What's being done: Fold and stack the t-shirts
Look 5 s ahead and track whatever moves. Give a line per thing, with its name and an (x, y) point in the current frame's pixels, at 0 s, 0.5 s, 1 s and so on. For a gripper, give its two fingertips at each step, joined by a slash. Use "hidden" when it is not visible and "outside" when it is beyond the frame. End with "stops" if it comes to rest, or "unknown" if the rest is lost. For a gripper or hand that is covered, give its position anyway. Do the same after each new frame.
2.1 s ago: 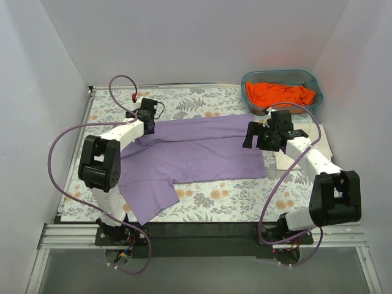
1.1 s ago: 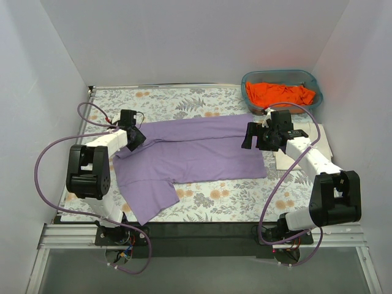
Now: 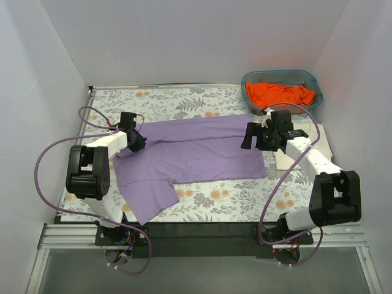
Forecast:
purple t-shirt: (187, 157) (187, 157) (186, 157) (185, 157) (185, 157) (185, 157) (185, 157) (185, 157) (185, 157) (185, 161) (186, 166)
robot's left gripper: (142, 147)/(144, 146) (147, 147)/(148, 146) (161, 157)/(161, 155) (146, 161)/(153, 150) (120, 171)/(130, 156) (123, 169)/(132, 158) (127, 166)/(132, 160) (125, 170)/(128, 166) (119, 168)/(127, 157) (119, 177)/(124, 169) (111, 179)/(117, 167)
robot's right gripper: (242, 146)/(259, 148) (241, 146)/(258, 148) (241, 147)/(257, 148) (241, 148)/(257, 149) (240, 148)/(256, 150) (240, 148)/(256, 150) (240, 148)/(256, 150) (240, 148)/(256, 150) (240, 151)/(256, 153) (244, 167)/(260, 171) (251, 173)/(269, 177)

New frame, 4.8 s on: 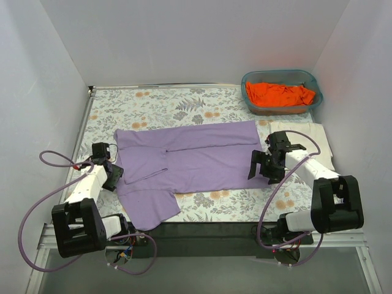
robot's left gripper: (115, 187)/(119, 177) (108, 147)/(116, 134) (112, 135)/(119, 124) (115, 135)/(122, 127) (116, 134)/(122, 129) (117, 133)/(119, 131) (118, 131)/(119, 130) (119, 128)/(121, 126) (109, 133)/(117, 122) (106, 171)/(115, 157) (115, 187)/(120, 180)
robot's right gripper: (250, 178)/(268, 182) (256, 130)/(272, 134) (253, 123)/(265, 127) (250, 123)/(261, 126) (249, 123)/(258, 126) (253, 125)/(254, 125) (258, 124)/(259, 124) (260, 122)/(261, 123) (261, 119)/(271, 122) (263, 150)/(279, 154) (266, 163)/(282, 167)

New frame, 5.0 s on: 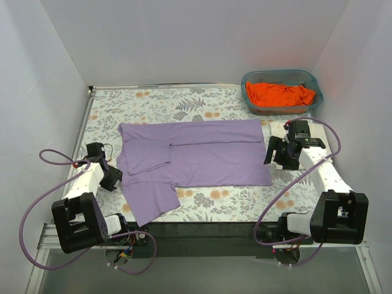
purple t-shirt: (187, 161) (187, 161) (187, 161) (187, 161) (187, 161) (187, 161) (187, 160) (187, 155) (187, 150) stops
robot's left gripper: (116, 188)/(120, 180) (119, 187)/(124, 179) (122, 184)/(123, 181) (123, 183)/(124, 181) (123, 183)/(124, 181) (123, 183)/(124, 181) (120, 175)/(121, 174) (120, 163)/(121, 161) (122, 154)/(122, 153) (122, 153)/(123, 152) (122, 150)/(123, 148)
robot's right gripper: (266, 163)/(282, 167) (264, 168)/(280, 173) (262, 179)/(278, 185) (263, 185)/(274, 190) (263, 183)/(273, 189) (266, 183)/(268, 184) (269, 173)/(271, 174) (268, 155)/(270, 156) (266, 146)/(267, 146) (264, 144)/(265, 144) (263, 143)/(265, 144)

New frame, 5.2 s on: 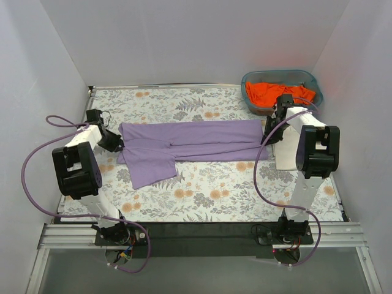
robot's left gripper: (122, 150)/(124, 147) (115, 158)/(125, 144) (127, 184)/(138, 171) (135, 185)/(139, 181) (138, 156)/(139, 155) (143, 125)/(145, 124) (146, 115)/(147, 114) (146, 114)/(147, 113) (147, 117)/(148, 116) stops
robot's right gripper: (261, 143)/(266, 145) (254, 139)/(269, 143) (247, 150)/(263, 153) (248, 152)/(264, 155) (248, 152)/(264, 155) (248, 150)/(264, 153) (248, 148)/(264, 150) (247, 146)/(257, 147) (243, 148)/(251, 149) (244, 137)/(252, 138) (244, 135)/(255, 136)

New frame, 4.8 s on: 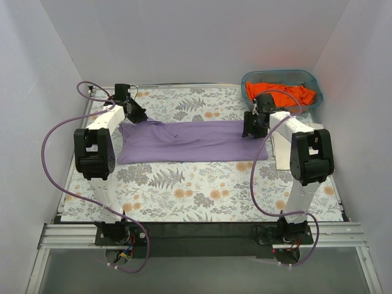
purple t-shirt: (190, 142) (190, 142) (191, 142) (191, 142) (192, 150) (192, 164) stops
robot's left gripper: (147, 119)/(148, 117) (144, 119)/(145, 118) (136, 120)/(138, 116) (133, 130)/(140, 122) (130, 156)/(133, 152) (123, 177)/(127, 172) (125, 165)/(130, 159) (134, 173)/(139, 168) (137, 178)/(142, 172) stops
robot's right gripper: (243, 136)/(254, 137) (245, 139)/(256, 140) (245, 139)/(257, 140) (245, 142)/(256, 143) (245, 152)/(256, 154) (250, 178)/(263, 180) (204, 137)/(215, 137) (173, 149)/(180, 150) (169, 148)/(173, 149) (167, 150)/(168, 150) (173, 146)/(173, 146)

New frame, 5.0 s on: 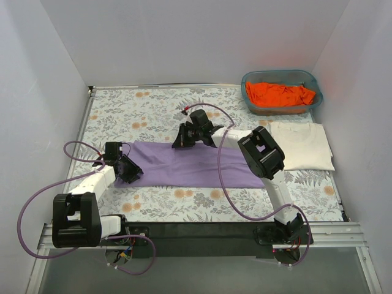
robot's left gripper: (139, 177)/(143, 172) (139, 178)/(142, 174) (136, 179)/(139, 173) (126, 149)/(135, 140) (139, 138)/(146, 131) (143, 138)/(149, 132) stops
robot's right gripper: (173, 146)/(173, 146) (180, 149)/(181, 149) (180, 147)/(182, 147) (179, 148)/(186, 147) (180, 145)/(186, 143) (179, 147)/(186, 145) (179, 148)/(185, 147) (176, 148)/(181, 147) (177, 150)/(178, 150) stops

